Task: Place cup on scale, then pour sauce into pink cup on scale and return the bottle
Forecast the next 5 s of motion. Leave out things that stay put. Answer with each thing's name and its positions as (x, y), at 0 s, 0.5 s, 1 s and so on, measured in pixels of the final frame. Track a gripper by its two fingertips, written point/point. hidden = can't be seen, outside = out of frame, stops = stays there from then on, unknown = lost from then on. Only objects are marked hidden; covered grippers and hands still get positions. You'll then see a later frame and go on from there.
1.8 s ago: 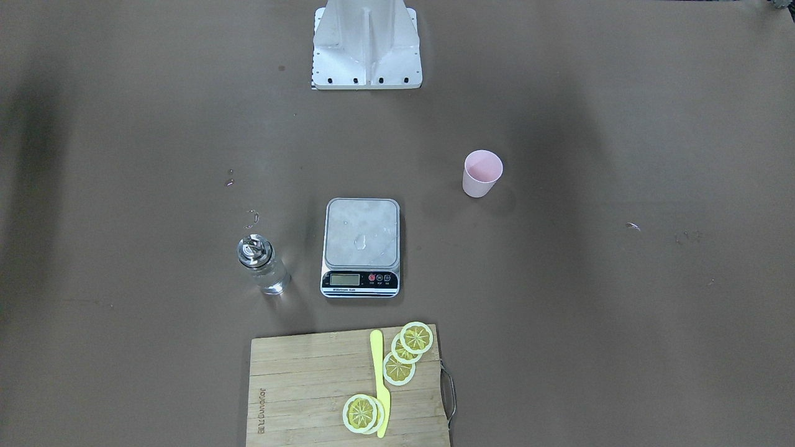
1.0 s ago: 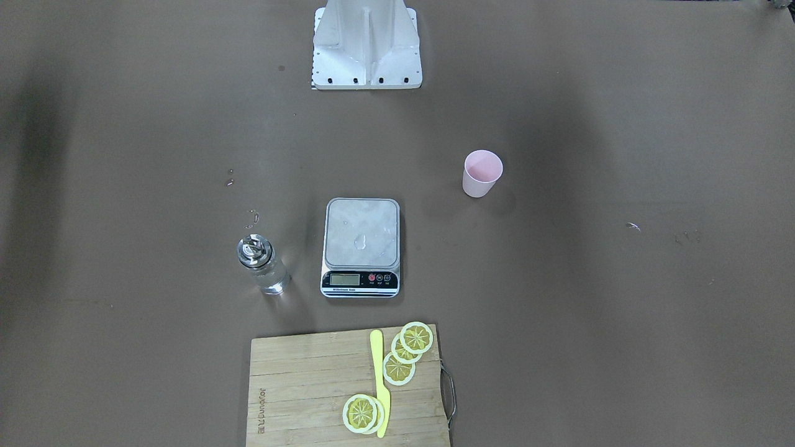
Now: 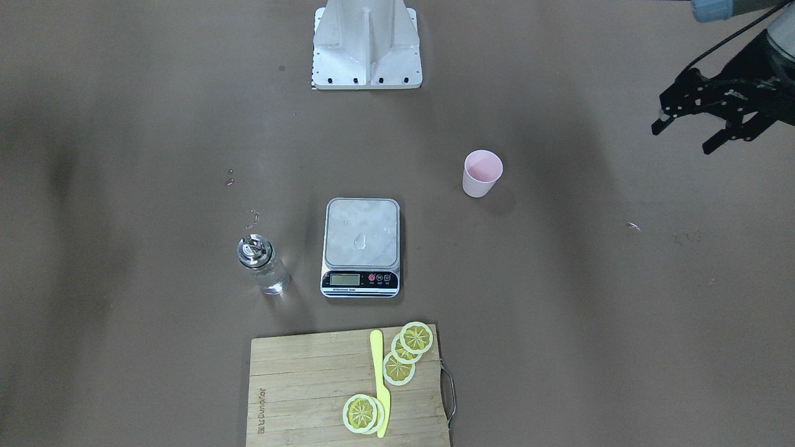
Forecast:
pink cup: (482, 174) (482, 174) (482, 174) (482, 174) (482, 174) (482, 174) (482, 174) (482, 174) (482, 174) (475, 173) (454, 172)
robot's left gripper: (703, 151)/(656, 133) (626, 143)/(581, 124) (558, 165)/(515, 147) (523, 170)/(482, 156) (529, 188)/(490, 173) (532, 194)/(493, 178) (532, 193)/(493, 177) (530, 188)/(492, 173) (520, 182)/(484, 167) (503, 177)/(483, 168) (494, 174)/(493, 174)
robot's right gripper: outside (46, 185)/outside (106, 193)/(56, 221) (147, 202)/(101, 231) (179, 211)/(135, 242) (206, 217)/(166, 250) (213, 215)/(174, 247) stops

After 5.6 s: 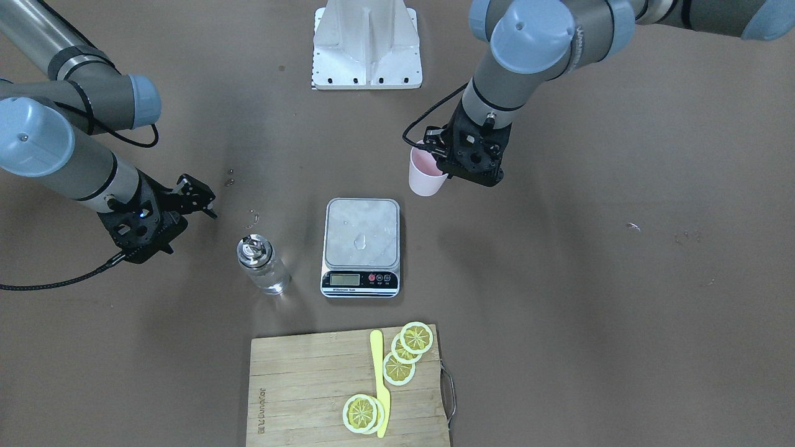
pink cup: (429, 170) (399, 196) (370, 222) stops
robot's left gripper: (450, 174)/(448, 173) (401, 201)/(400, 201) (386, 233)/(385, 232) (390, 239)/(389, 238) (393, 230)/(392, 230) (387, 226)/(385, 226) (387, 229)/(378, 225) (400, 229)/(359, 213) (410, 211)/(364, 191) (447, 204)/(397, 184) (475, 214)/(422, 195)
robot's right gripper: (217, 216)/(178, 248) (218, 215)/(179, 248) (218, 215)/(179, 248) (218, 216)/(179, 248) (218, 216)/(179, 248) (218, 216)/(179, 248) (218, 216)/(179, 248) (220, 216)/(181, 249) (223, 218)/(185, 253) (230, 223)/(192, 258) (237, 219)/(200, 255)

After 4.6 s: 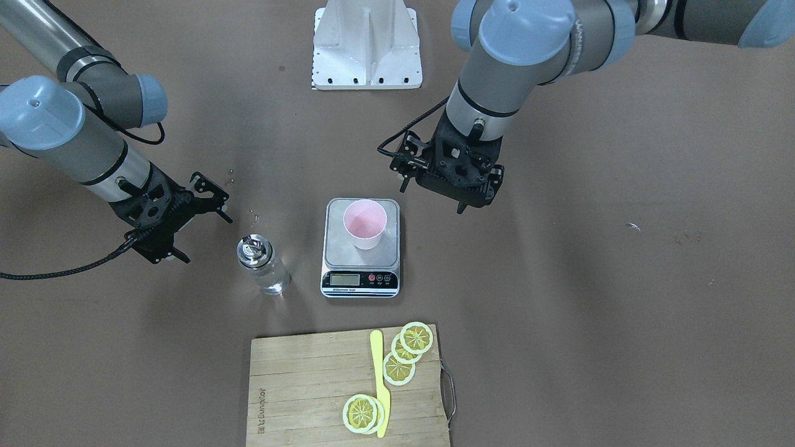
robot's left gripper: (458, 208)/(407, 188) (477, 215)/(424, 196) (480, 216)/(426, 197) (483, 218)/(429, 200) (518, 208)/(465, 189) (566, 211)/(513, 193) (609, 220)/(555, 203) (631, 224)/(575, 209) (643, 225)/(586, 211) stops
robot's right gripper: (232, 222)/(194, 258) (241, 219)/(204, 254) (260, 219)/(222, 254) (265, 223)/(227, 256) (266, 229)/(226, 262) (269, 231)/(229, 262) (273, 235)/(233, 265) (281, 244)/(241, 274) (286, 249)/(245, 279) (286, 249)/(247, 278) (282, 255)/(254, 276)

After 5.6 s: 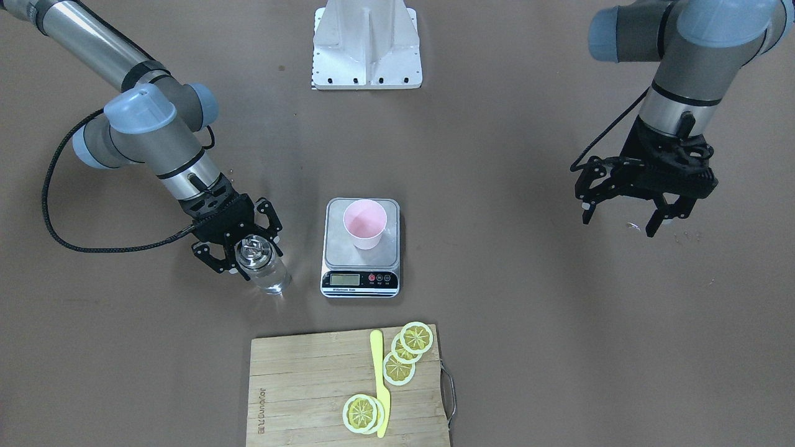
clear glass bottle with metal spout: (263, 264) (261, 266) (258, 268) (253, 262) (245, 246) (247, 236) (251, 226) (255, 216) (264, 208) (272, 210) (273, 229)
robot's left gripper: (646, 233)/(588, 221) (648, 234)/(589, 222) (647, 234)/(589, 222) (651, 232)/(592, 220) (707, 231)/(647, 219) outside/(743, 221) outside outside outside outside outside
robot's right gripper: (282, 256)/(254, 277) (285, 256)/(257, 277) (284, 258)/(255, 279) (274, 255)/(242, 275) (263, 240)/(229, 257) (270, 227)/(235, 243) (277, 218)/(243, 232) (275, 211)/(241, 223) (274, 204)/(242, 213) (291, 201)/(262, 211) (289, 224)/(262, 234)

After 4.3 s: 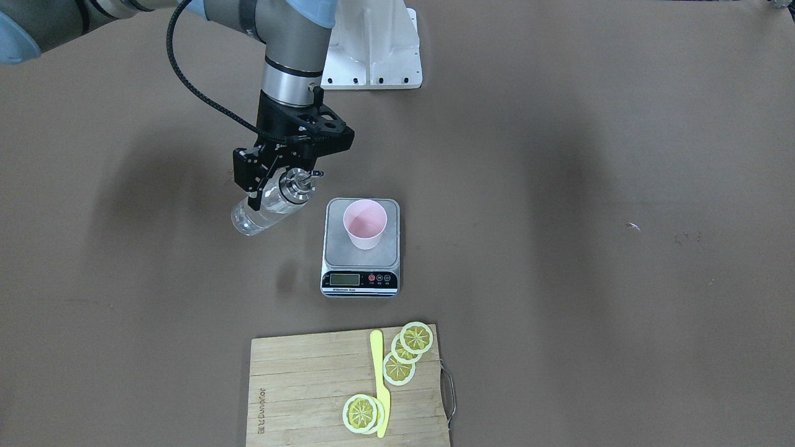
clear glass bottle with metal spout: (272, 204) (273, 222) (272, 243) (266, 255) (258, 258) (265, 253) (266, 250) stops
robot's right gripper: (289, 199)/(259, 209) (288, 216)/(261, 226) (292, 241)/(267, 251) (277, 253)/(253, 261) (271, 254)/(249, 260) (278, 247)/(260, 251) (276, 246)/(261, 249) (275, 245)/(262, 247) (274, 245)/(263, 245) (275, 245)/(266, 244) (280, 247)/(274, 245)

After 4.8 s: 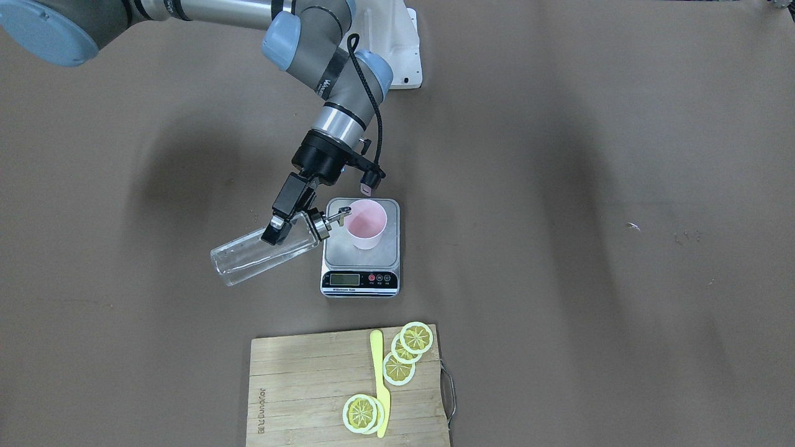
clear glass bottle with metal spout: (270, 248) (271, 247) (273, 246) (270, 241) (265, 234) (236, 241) (180, 255) (118, 260) (47, 278) (20, 279) (3, 277)
robot's right gripper: (277, 247)/(269, 245) (282, 246)/(276, 244) (281, 246)/(276, 243) (282, 243)/(273, 240) (280, 224)/(262, 223) (258, 243)/(228, 250) (209, 250)/(169, 260) (150, 257)/(105, 268) (77, 274)/(33, 284) (35, 284)/outside (21, 270)/outside

